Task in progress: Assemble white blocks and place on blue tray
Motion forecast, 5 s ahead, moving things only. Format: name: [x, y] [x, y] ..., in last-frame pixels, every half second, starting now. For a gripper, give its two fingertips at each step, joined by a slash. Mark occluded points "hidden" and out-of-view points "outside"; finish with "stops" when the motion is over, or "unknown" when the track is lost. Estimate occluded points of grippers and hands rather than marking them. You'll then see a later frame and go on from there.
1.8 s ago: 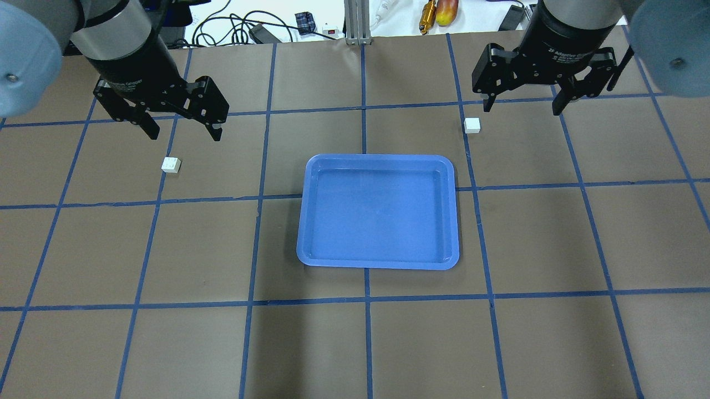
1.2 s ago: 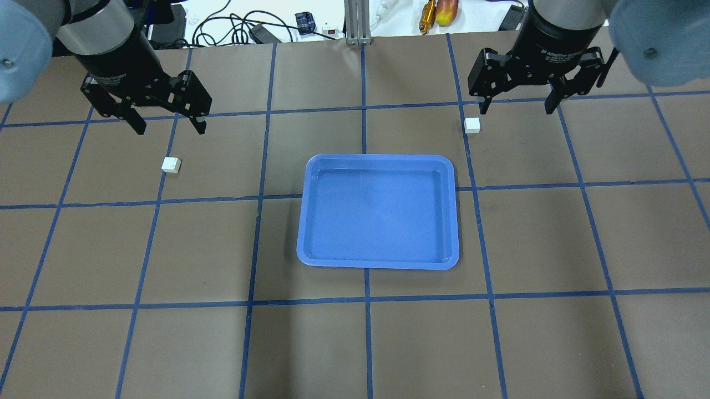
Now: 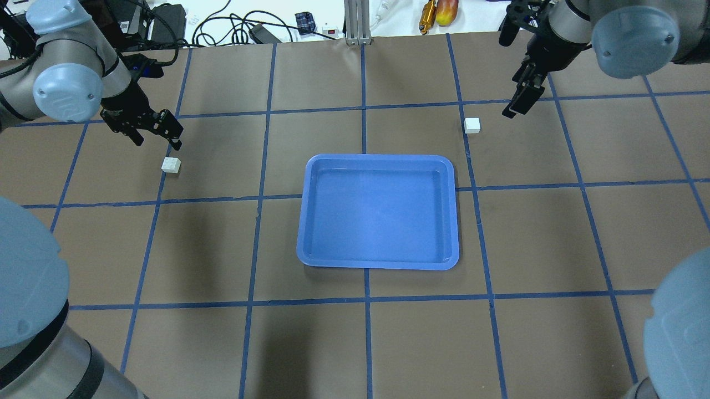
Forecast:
white block: [171, 165] [171, 165] [171, 165] [171, 165] [170, 163] [168, 160] [175, 151] [241, 140] [292, 152] [324, 176] [356, 200]
white block: [472, 125] [472, 125] [472, 125] [472, 125] [472, 125] [472, 125] [472, 125] [474, 119] [469, 126] [457, 148] [446, 169]
robot's left gripper: [144, 145]/[179, 148] [149, 163]/[181, 169] [149, 170]/[179, 175] [152, 170]/[180, 173] [157, 170]/[181, 173] [165, 170]/[178, 171] [172, 158]/[186, 159] [236, 145]/[251, 147] [307, 161]/[324, 161] [348, 198]/[365, 198] [359, 211]/[376, 210]
robot's right gripper: [506, 114]/[515, 82] [505, 114]/[507, 82] [492, 130]/[492, 101] [483, 138]/[483, 110] [473, 137]/[472, 110] [471, 135]/[471, 110] [469, 131]/[468, 120] [471, 124]/[471, 113] [467, 131]/[467, 118] [463, 158]/[462, 145] [441, 179]/[441, 165]

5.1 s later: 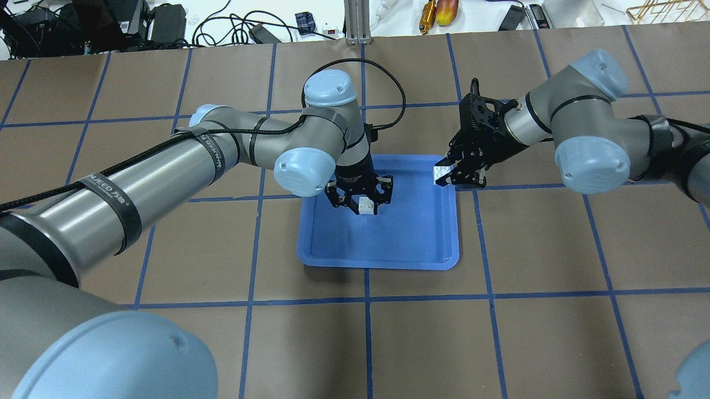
white block: [443, 175] [431, 180] [419, 185] [408, 189] [393, 197] [384, 203] [377, 209] stops
robot's left gripper: [359, 214]/[376, 212] [359, 217]/[376, 216] [352, 217]/[382, 215] [343, 208]/[382, 205] [320, 198]/[358, 189] [284, 188]/[323, 175] [265, 182]/[304, 166] [263, 180]/[303, 164] stops
robot's right gripper: [438, 182]/[437, 168] [423, 189]/[422, 174] [414, 193]/[414, 179] [403, 197]/[402, 183] [389, 204]/[388, 190] [380, 211]/[379, 197] [374, 216]/[372, 202] [373, 217]/[371, 204] [373, 218]/[371, 204] [372, 219]/[371, 201] [381, 209]/[380, 173]

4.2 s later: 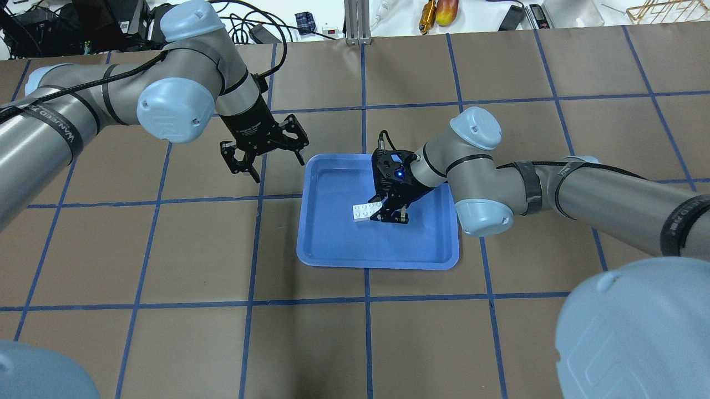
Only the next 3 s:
robot's left gripper: [261, 180]/[301, 164] [260, 180]/[301, 164] [254, 176]/[295, 161] [213, 136]/[260, 131] [145, 108]/[198, 107] [138, 118]/[194, 114] [143, 125]/[199, 120]
robot's right gripper: [372, 218]/[371, 204] [373, 220]/[371, 196] [385, 198]/[385, 162] [415, 158]/[418, 120] [462, 125]/[487, 89] [481, 113]/[535, 95] [487, 101]/[550, 95]

